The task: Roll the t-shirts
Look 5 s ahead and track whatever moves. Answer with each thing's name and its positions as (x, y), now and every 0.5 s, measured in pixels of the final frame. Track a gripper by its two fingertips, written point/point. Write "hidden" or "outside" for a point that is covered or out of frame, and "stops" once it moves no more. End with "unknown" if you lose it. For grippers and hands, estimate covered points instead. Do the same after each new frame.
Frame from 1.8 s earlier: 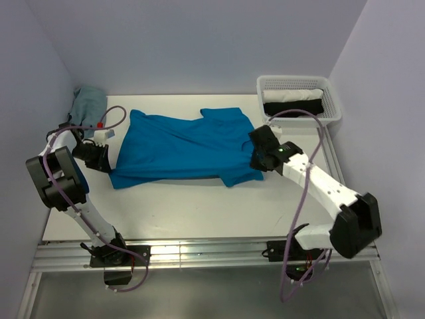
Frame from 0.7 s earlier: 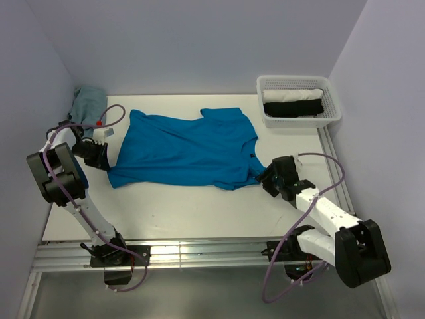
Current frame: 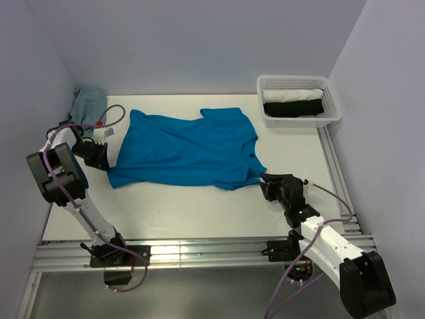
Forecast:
blue t-shirt: (190, 150) (190, 150) (190, 150) (190, 147) (191, 138) (191, 126) (182, 110) (183, 113) (188, 90) (192, 96) (195, 141)
robot's left gripper: (110, 170)/(110, 170) (110, 170)/(110, 170) (110, 170)/(110, 170) (109, 169)/(109, 169) (95, 147)/(95, 147) (54, 99)/(54, 99) (30, 83)/(30, 83) (74, 50)/(74, 50) (89, 53)/(89, 53) (90, 96)/(90, 96) (101, 178)/(101, 178)
robot's right gripper: (261, 173)/(261, 182) (260, 172)/(258, 180) (255, 172)/(254, 176) (266, 167)/(266, 167) (280, 119)/(280, 119) (310, 58)/(310, 58) (305, 77)/(305, 77) (271, 37)/(271, 37) (275, 28)/(275, 28) (270, 96)/(270, 96) (269, 159)/(269, 159)

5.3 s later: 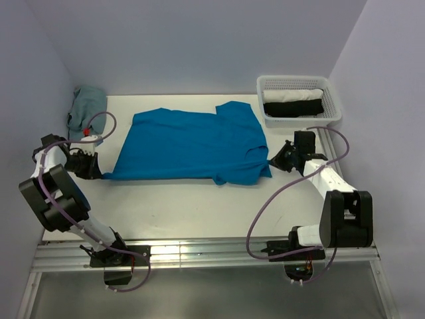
robot's left gripper: (102, 176)/(102, 176) (110, 161)/(110, 161) (110, 162)/(110, 162) (111, 162)/(111, 162) (110, 170)/(110, 170) (111, 160)/(111, 160) (126, 142)/(126, 142) stops
robot's right gripper: (271, 162)/(271, 162) (262, 150)/(271, 154) (245, 184)/(253, 186) (246, 184)/(246, 184) (257, 191)/(257, 191) (257, 200)/(257, 200) (255, 171)/(255, 171) (258, 165)/(263, 168) (254, 186)/(260, 189) (251, 186)/(257, 190) (254, 187)/(254, 187)

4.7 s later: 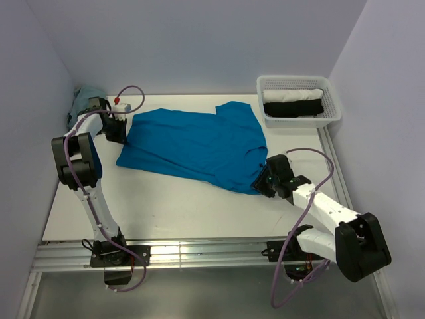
blue t-shirt: (199, 147) (199, 147) (199, 146) (199, 145) (199, 143) (199, 142) (199, 142) (199, 142) (199, 142) (198, 146) (197, 158)
robot's left gripper: (128, 143)/(128, 143) (128, 143)/(128, 143) (128, 142)/(128, 142) (128, 138)/(128, 138) (129, 133)/(129, 133) (129, 133)/(133, 133) (117, 130)/(126, 132) (117, 156)/(127, 157) (122, 153)/(128, 153) (123, 163)/(123, 163) (116, 185)/(116, 185)
robot's right gripper: (251, 186)/(256, 189) (256, 180)/(256, 180) (263, 159)/(263, 159) (262, 145)/(262, 145) (263, 141)/(263, 141) (261, 141)/(263, 143) (261, 148)/(267, 154) (262, 176)/(272, 185) (260, 181)/(265, 186) (271, 175)/(271, 175) (272, 192)/(272, 192)

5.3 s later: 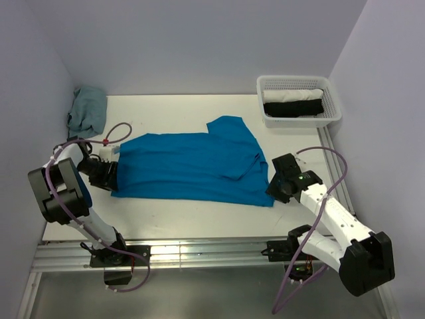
blue t-shirt: (197, 165) (197, 165) (197, 165) (197, 165) (197, 165) (197, 166) (197, 166) (195, 168) (194, 176) stops
robot's left gripper: (110, 189)/(118, 190) (101, 135)/(111, 136) (128, 140)/(136, 139) (128, 140)/(135, 139) (129, 140)/(136, 140) (131, 141)/(134, 141) (133, 140)/(133, 140) (130, 143)/(130, 143) (126, 159)/(126, 159) (123, 158)/(126, 160) (118, 140)/(124, 143)
robot's right gripper: (268, 193)/(275, 197) (269, 167)/(278, 173) (257, 144)/(265, 148) (246, 122)/(254, 126) (237, 119)/(246, 122) (240, 126)/(244, 127) (246, 125)/(246, 125) (250, 128)/(250, 128) (254, 150)/(254, 150) (254, 171)/(254, 171) (252, 169)/(259, 172)

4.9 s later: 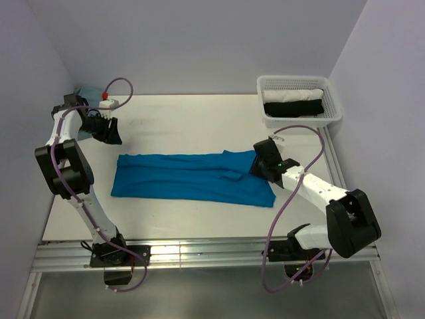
robot's left gripper: (116, 140)/(123, 143) (130, 150)/(135, 152) stops
robot's right gripper: (252, 170)/(259, 172) (251, 146)/(259, 149) (254, 151)/(262, 153) (255, 152)/(261, 154) (257, 157)/(262, 159) (259, 157)/(259, 157) (252, 172)/(252, 172) (250, 193)/(254, 194) (229, 155)/(236, 157) (229, 164)/(233, 164) (226, 175)/(226, 175)

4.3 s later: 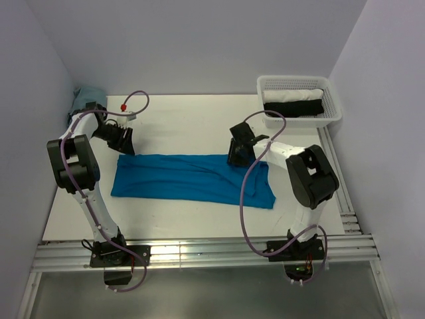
robot's left gripper: (130, 152)/(135, 154) (130, 152)/(135, 154) (128, 149)/(133, 151) (123, 146)/(131, 148) (125, 151)/(132, 152) (129, 154)/(130, 154) (127, 138)/(127, 138) (119, 139)/(119, 139) (121, 161)/(121, 161) (117, 172)/(120, 175) (114, 165)/(120, 168)
robot's right gripper: (229, 164)/(236, 165) (229, 168)/(229, 168) (216, 186)/(216, 186) (211, 164)/(213, 164) (206, 153)/(209, 154) (218, 171)/(221, 172) (221, 173)/(225, 173) (227, 172)/(230, 173) stops

